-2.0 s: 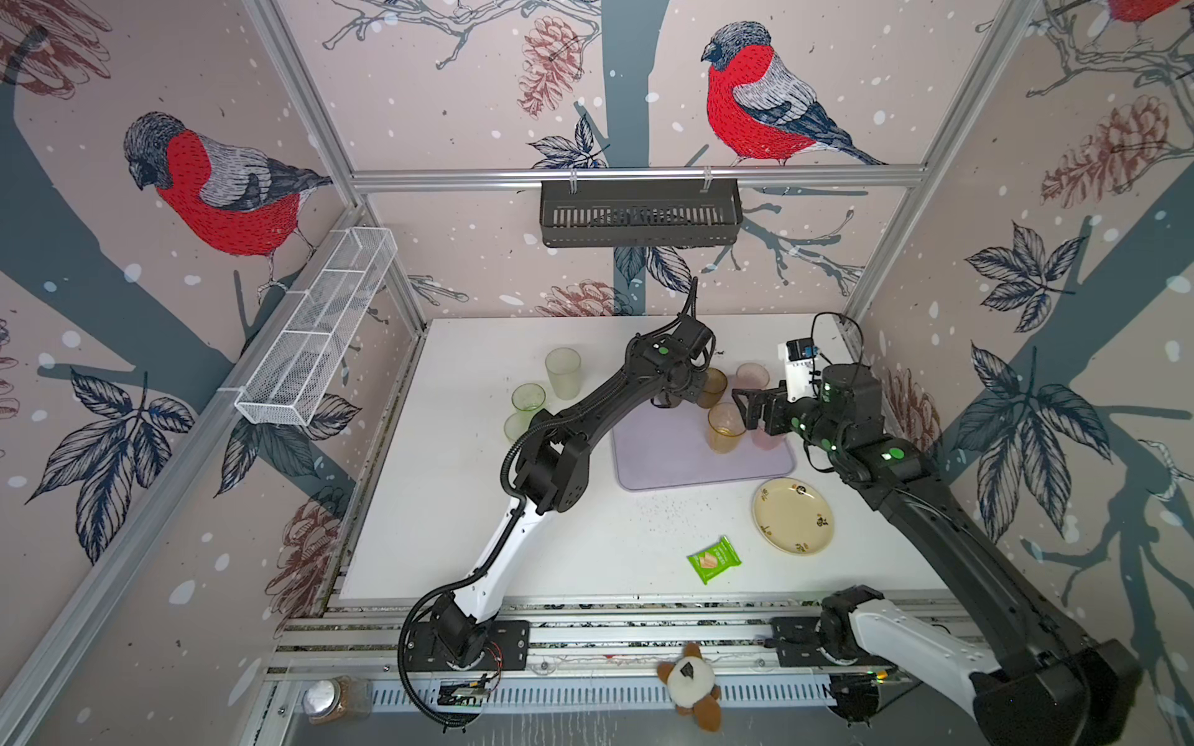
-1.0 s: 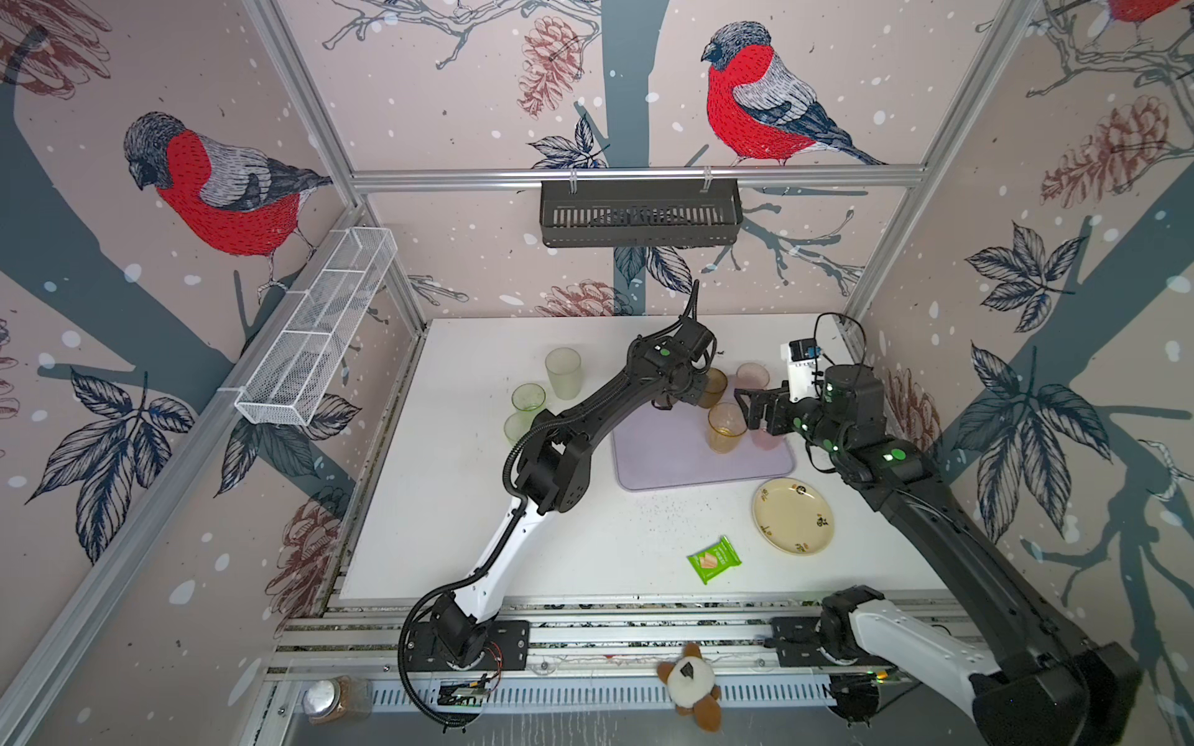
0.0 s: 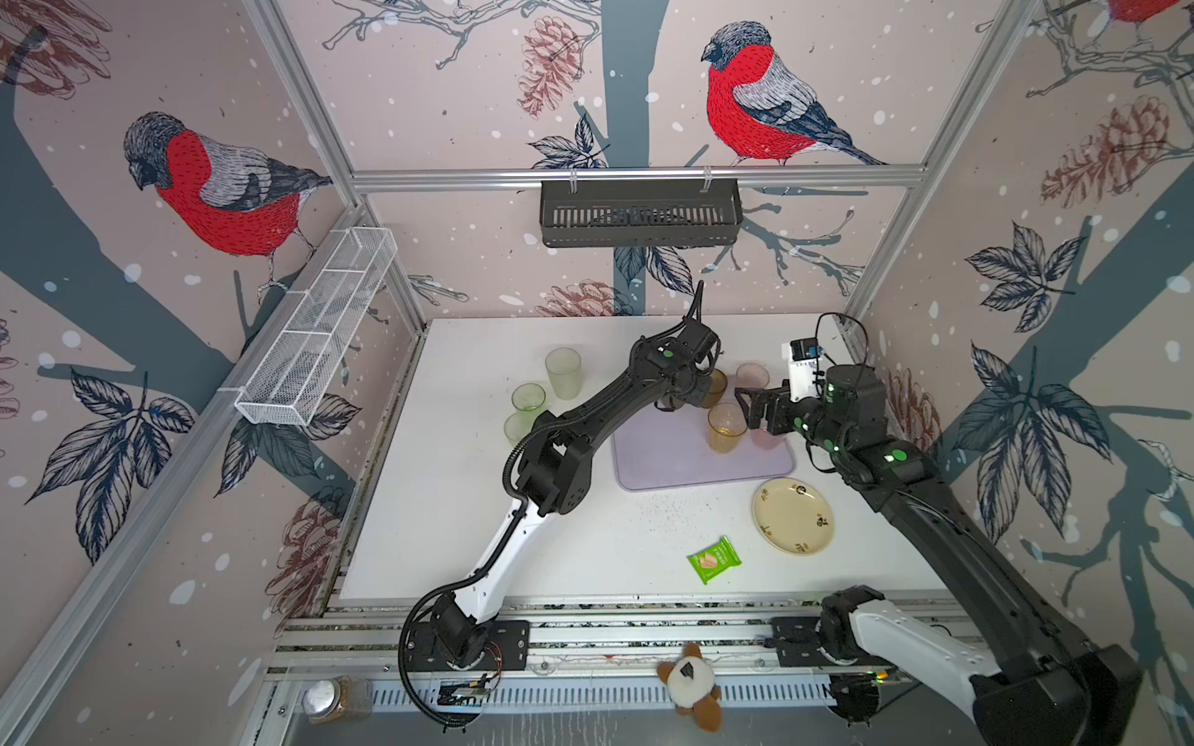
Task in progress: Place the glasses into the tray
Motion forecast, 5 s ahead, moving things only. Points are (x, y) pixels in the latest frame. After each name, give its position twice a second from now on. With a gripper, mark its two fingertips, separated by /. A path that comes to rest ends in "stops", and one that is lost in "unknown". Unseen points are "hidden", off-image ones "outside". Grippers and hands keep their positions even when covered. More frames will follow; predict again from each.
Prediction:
robot's left gripper: (691, 389)/(694, 391) (690, 391)/(694, 394) (688, 390)/(695, 394) (687, 389)/(697, 394) (685, 372)/(701, 380) (680, 354)/(698, 362) (664, 356)/(684, 363) (648, 366)/(676, 375) (619, 384)/(659, 395) (612, 384)/(652, 395) (606, 362)/(647, 373)
robot's right gripper: (737, 391)/(782, 383) (737, 391)/(782, 383) (738, 391)/(783, 383) (739, 390)/(785, 383) (740, 391)/(785, 384) (741, 383)/(788, 378) (734, 392)/(781, 384) (708, 398)/(755, 386) (698, 384)/(747, 382) (683, 367)/(733, 370) (674, 364)/(722, 357)

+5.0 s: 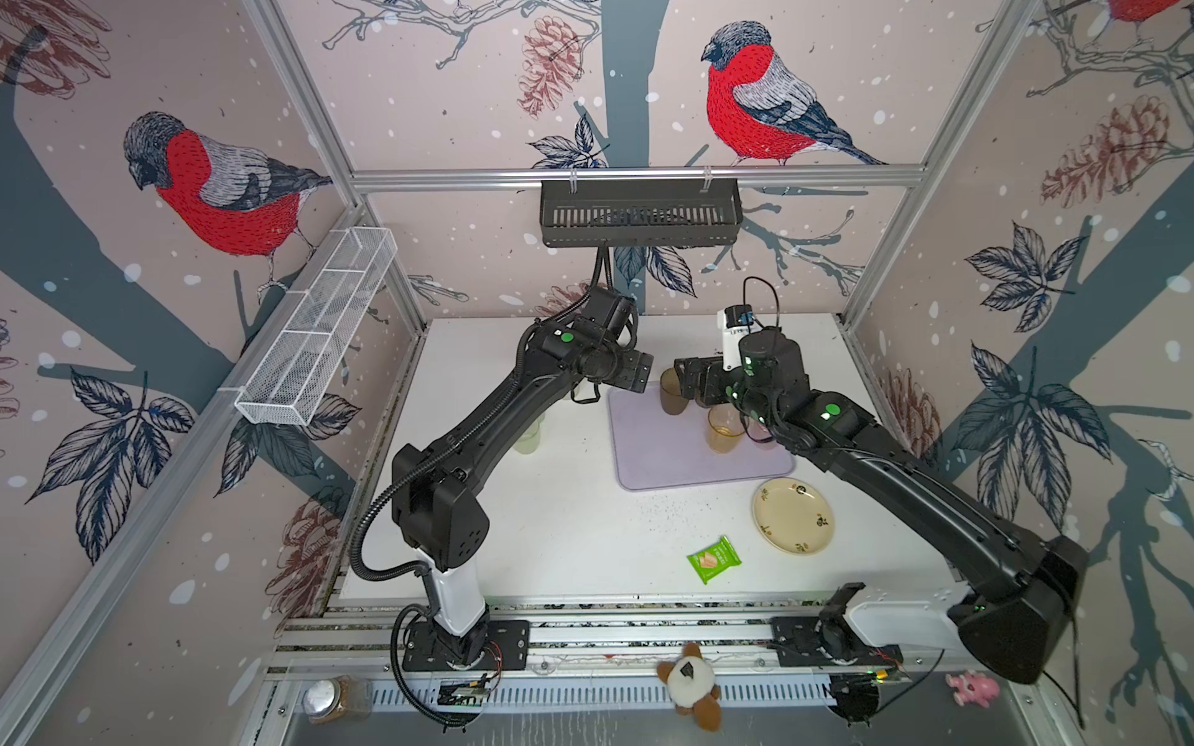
robot's left gripper: (606, 364)/(647, 375) (600, 359)/(640, 369) (582, 355)/(615, 361) (575, 353)/(601, 356) (578, 358)/(597, 360) (578, 362)/(595, 364) (579, 363)/(592, 365) (579, 363)/(590, 365) stops
robot's right gripper: (675, 363)/(724, 358) (661, 383)/(706, 365) (656, 389)/(699, 369) (640, 391)/(683, 371) (637, 390)/(679, 370) stops

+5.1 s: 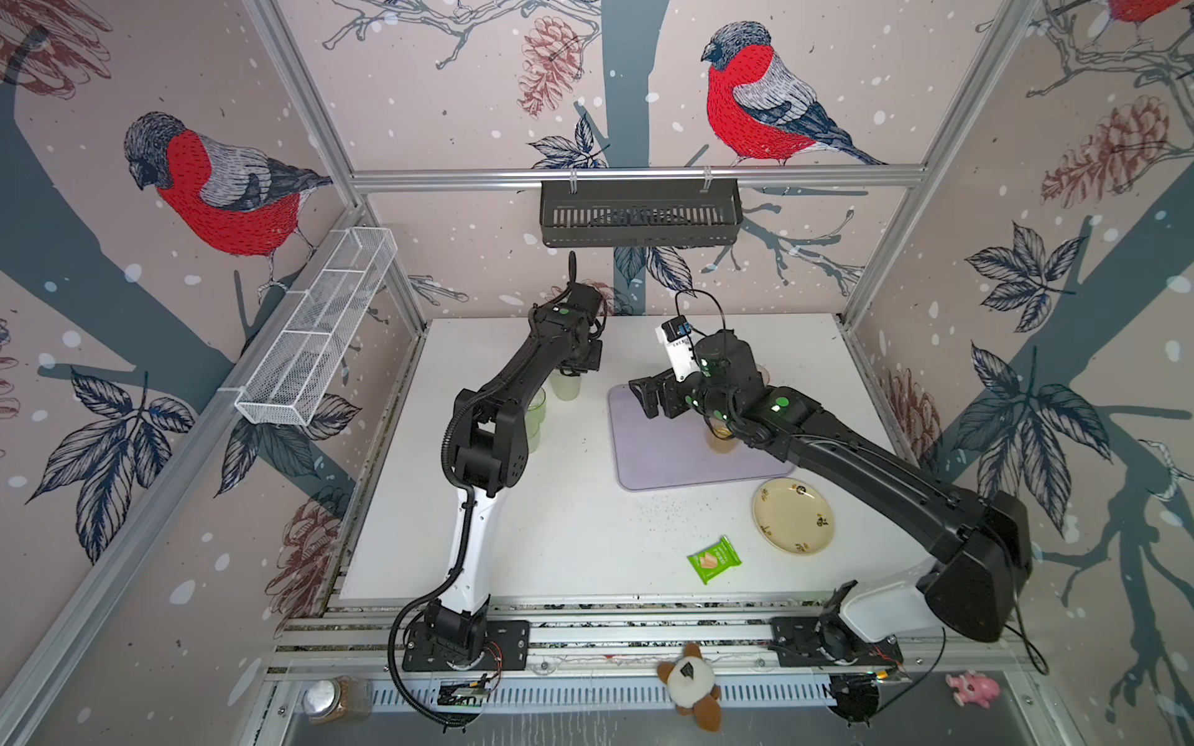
tall pale frosted glass: (563, 371) (563, 371) (563, 370) (565, 366) (573, 362) (583, 372) (602, 386) (628, 399) (652, 407) (668, 419) (676, 424)
robot's left gripper: (578, 365)/(582, 366) (579, 365)/(581, 365) (579, 363)/(581, 364) (579, 357)/(581, 357) (589, 352)/(591, 352) (598, 362)/(600, 363) (622, 385)/(624, 385) (646, 397)/(648, 398) (672, 401)/(674, 402) (685, 412)/(688, 413) (697, 426)/(699, 427)
robot's right gripper: (631, 384)/(673, 363) (631, 383)/(674, 363) (632, 383)/(674, 363) (634, 382)/(676, 362) (639, 387)/(682, 367) (644, 390)/(688, 371) (651, 398)/(695, 379) (691, 413)/(735, 404) (733, 410)/(778, 416) (743, 412)/(787, 419) (749, 416)/(795, 425)

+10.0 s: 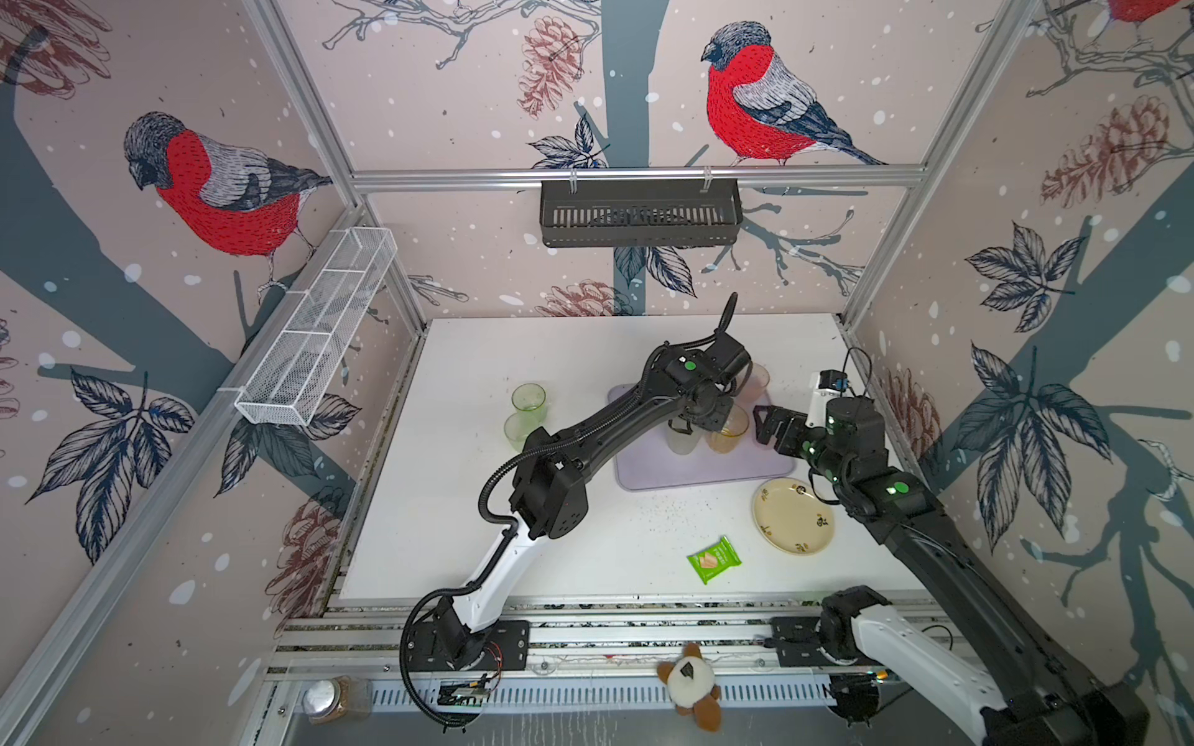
robot's left gripper: (699, 413)/(713, 419) (690, 401)/(710, 410) (674, 387)/(695, 396) (646, 376)/(668, 383) (617, 368)/(642, 373) (583, 368)/(608, 371) (551, 374)/(577, 373) (539, 380)/(565, 379) (535, 391)/(557, 392) stops
robot's right gripper: (756, 409)/(801, 420) (756, 409)/(801, 420) (748, 404)/(793, 413) (730, 398)/(777, 400) (713, 390)/(760, 386) (692, 390)/(740, 379) (668, 399)/(714, 382) (643, 417)/(685, 392) (641, 420)/(683, 395) stops

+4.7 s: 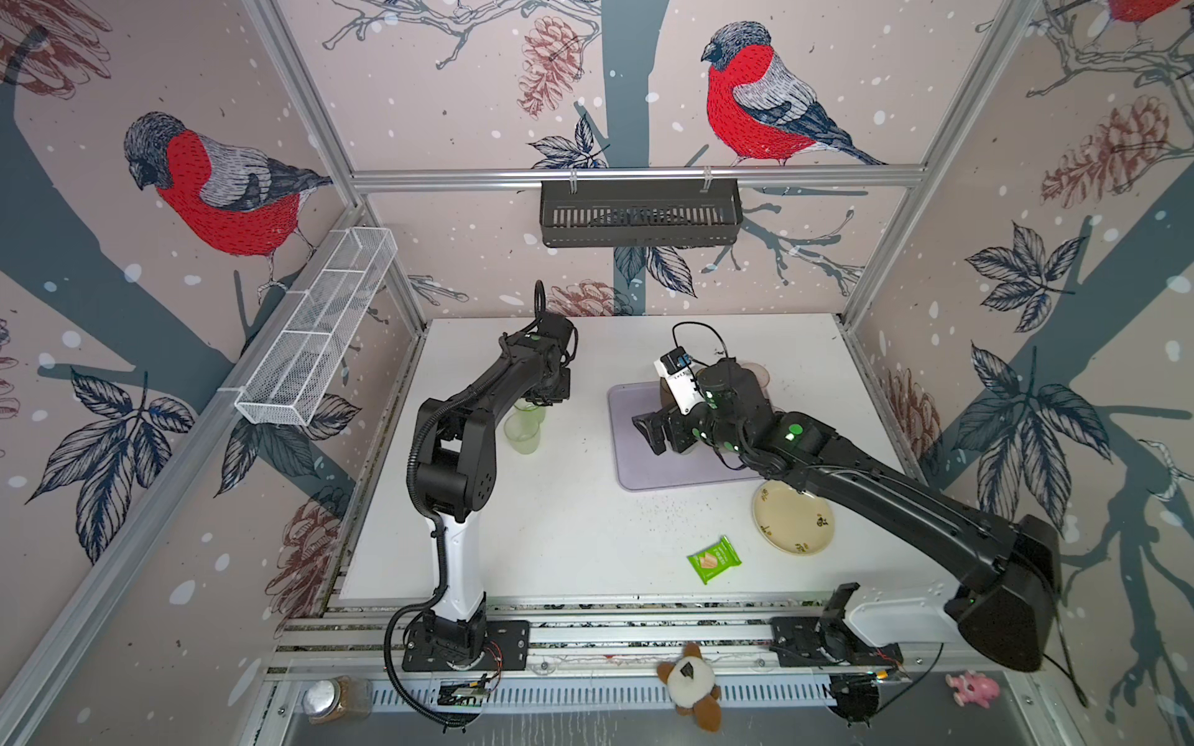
small green glass: (530, 403) (530, 403) (530, 403) (530, 403) (530, 403) (528, 400) (530, 389) (549, 376) (575, 373) (591, 377) (607, 382)
robot's left gripper: (539, 396)/(553, 396) (540, 397)/(550, 398) (541, 399)/(549, 399) (541, 401)/(548, 401) (543, 401)/(546, 401) (542, 400)/(544, 400) (543, 384)/(546, 385) (565, 369)/(567, 369) (592, 367)/(594, 368) (614, 374)/(616, 374) (629, 377)/(631, 378)

